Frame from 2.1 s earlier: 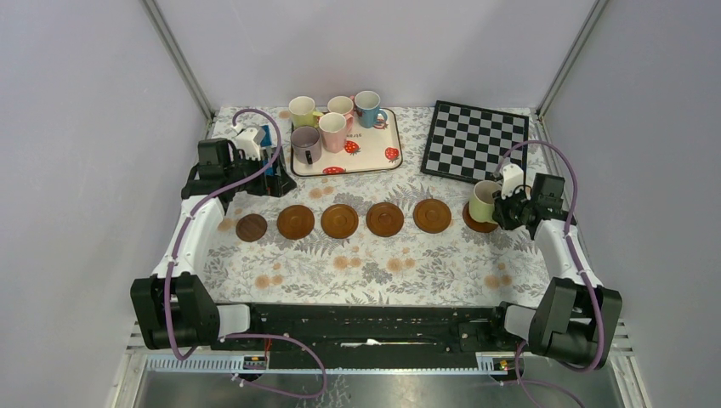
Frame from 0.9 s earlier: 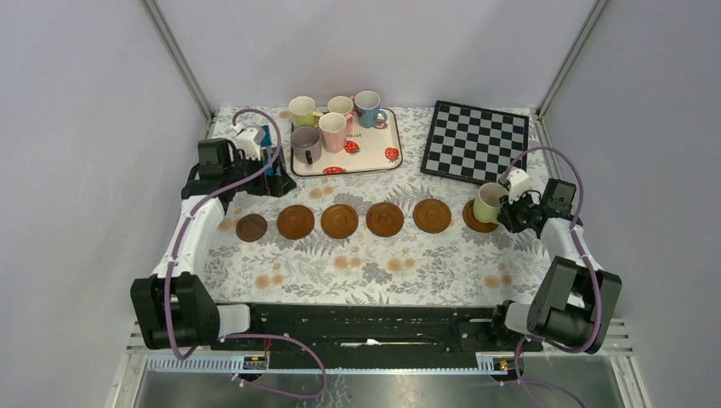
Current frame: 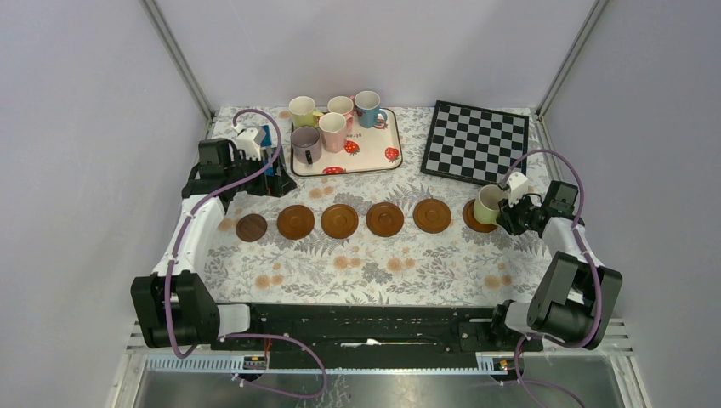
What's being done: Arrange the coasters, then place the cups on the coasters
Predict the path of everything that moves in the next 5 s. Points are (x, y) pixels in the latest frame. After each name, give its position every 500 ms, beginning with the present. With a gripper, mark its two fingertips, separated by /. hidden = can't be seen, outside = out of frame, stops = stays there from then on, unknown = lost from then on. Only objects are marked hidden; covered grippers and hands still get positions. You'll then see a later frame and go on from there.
robot's left gripper: (270, 180)/(295, 184) (270, 180)/(295, 184) (270, 180)/(295, 184) (269, 182)/(295, 184) (290, 170)/(317, 178) (323, 162)/(340, 174) (335, 161)/(346, 171) (337, 163)/(342, 169) (342, 165)/(346, 170) (348, 171)/(351, 176) (350, 178)/(353, 184)
robot's right gripper: (497, 220)/(501, 217) (493, 223)/(501, 217) (500, 226)/(519, 208) (488, 167)/(511, 146) (416, 153)/(435, 138) (385, 162)/(399, 152) (383, 158)/(390, 154) (385, 160)/(390, 157) (390, 166)/(394, 163) (395, 172)/(399, 169) (400, 181)/(405, 178)

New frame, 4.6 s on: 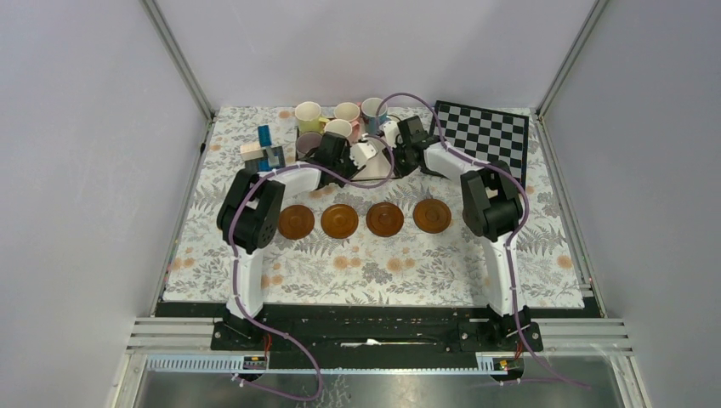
blue mug: (375, 115) (377, 118) (379, 122) (381, 124) (381, 124) (381, 124) (382, 125) (392, 139) (419, 159) (429, 188) (437, 198)
robot's left gripper: (349, 172)/(352, 177) (348, 177)/(354, 185) (338, 144)/(360, 165) (308, 153)/(335, 167) (301, 155)/(330, 169) (300, 156)/(328, 169) (296, 154)/(325, 166) (293, 157)/(322, 168) stops
robot's right gripper: (396, 174)/(401, 171) (400, 182)/(406, 177) (388, 159)/(407, 145) (377, 124)/(397, 108) (388, 141)/(404, 128) (388, 142)/(396, 135) (391, 141)/(394, 138) (404, 152)/(408, 150) (429, 181)/(433, 178) (441, 214)/(444, 212) (448, 216)/(452, 214)

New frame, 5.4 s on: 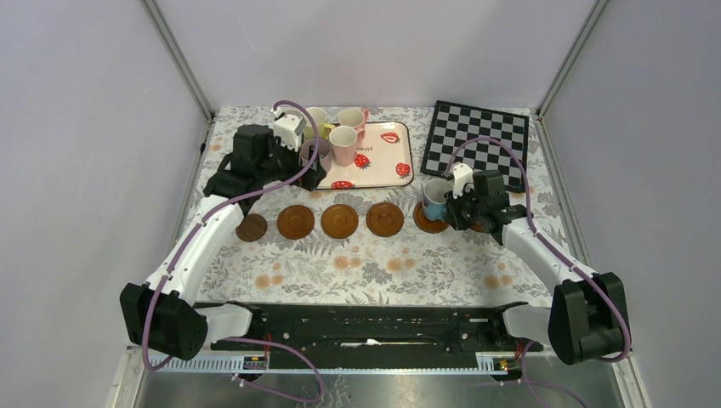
robot's left gripper: (297, 161)/(325, 172) (297, 163)/(326, 175) (298, 163)/(326, 175) (298, 163)/(326, 175) (298, 163)/(326, 175) (299, 167)/(326, 179) (262, 165)/(291, 169) (241, 169)/(271, 165) (237, 167)/(268, 163) stops
robot's right gripper: (446, 218)/(450, 216) (445, 222)/(449, 221) (443, 222)/(450, 218) (445, 221)/(452, 217) (442, 224)/(457, 215) (434, 199)/(455, 186) (384, 155)/(401, 144) (320, 177)/(337, 164) (310, 175)/(327, 164) (314, 170)/(325, 163) (321, 169)/(325, 167)

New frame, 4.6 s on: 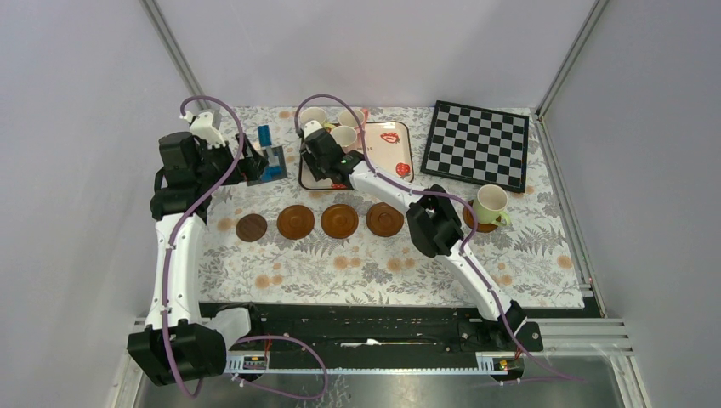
purple mug: (317, 157) (312, 157) (317, 161) (334, 170) (364, 184) (383, 207) stops
robot's right gripper: (316, 170)/(325, 164) (322, 169)/(325, 167) (328, 178)/(331, 175) (344, 181)/(348, 178) (381, 200)/(385, 198) (395, 219)/(399, 216) (395, 220)/(399, 218) (396, 224)/(399, 222) (394, 225)/(398, 223) (392, 225)/(401, 218) (398, 228)/(408, 220)

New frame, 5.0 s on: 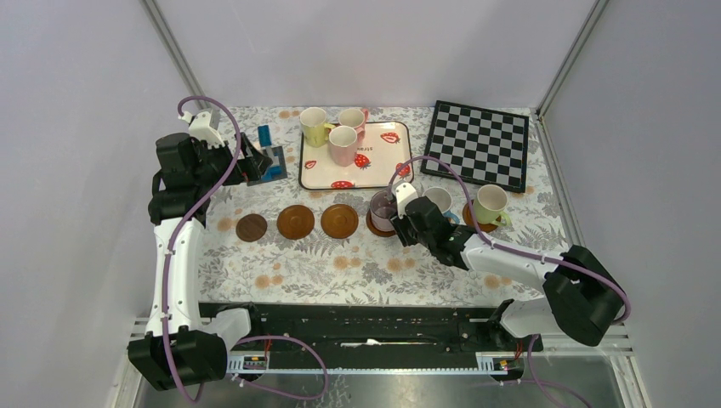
robot's left gripper: (241, 163)/(270, 159) (242, 163)/(271, 159) (253, 169)/(280, 168) (266, 177)/(290, 180) (271, 178)/(295, 182) stops
robot's right gripper: (397, 228)/(408, 220) (396, 228)/(413, 216) (373, 206)/(393, 182) (366, 167)/(378, 144) (374, 157)/(382, 134) (366, 146)/(371, 122) (366, 148)/(370, 125) (363, 150)/(366, 127) (361, 153)/(362, 130) (365, 167)/(365, 145) (366, 164)/(367, 140)

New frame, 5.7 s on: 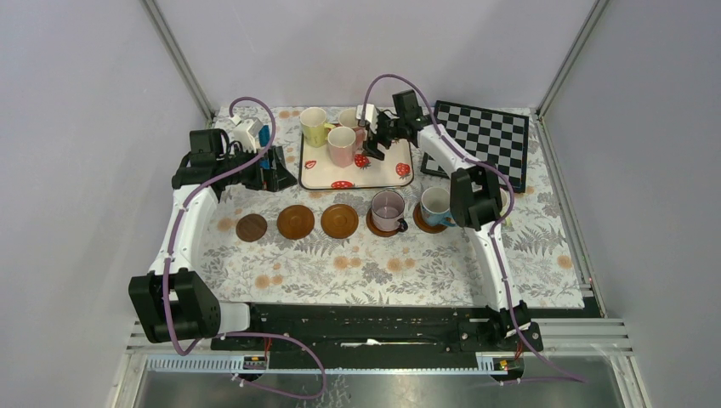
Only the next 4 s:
pink mug: (341, 147) (337, 149) (337, 149) (337, 149) (336, 148) (336, 150) (335, 166) (335, 183) (335, 197)
robot's left gripper: (274, 177)/(297, 180) (274, 179)/(297, 182) (274, 178)/(297, 181) (273, 178)/(296, 181) (272, 177)/(295, 181) (270, 176)/(294, 179) (261, 173)/(287, 173) (253, 165)/(280, 164) (249, 164)/(277, 162)
robot's right gripper: (362, 155)/(364, 131) (359, 163)/(358, 142) (354, 175)/(355, 158) (350, 164)/(354, 153) (347, 157)/(351, 150) (348, 154)/(350, 151) (348, 145)/(351, 142) (338, 167)/(341, 163) (347, 204)/(350, 201)

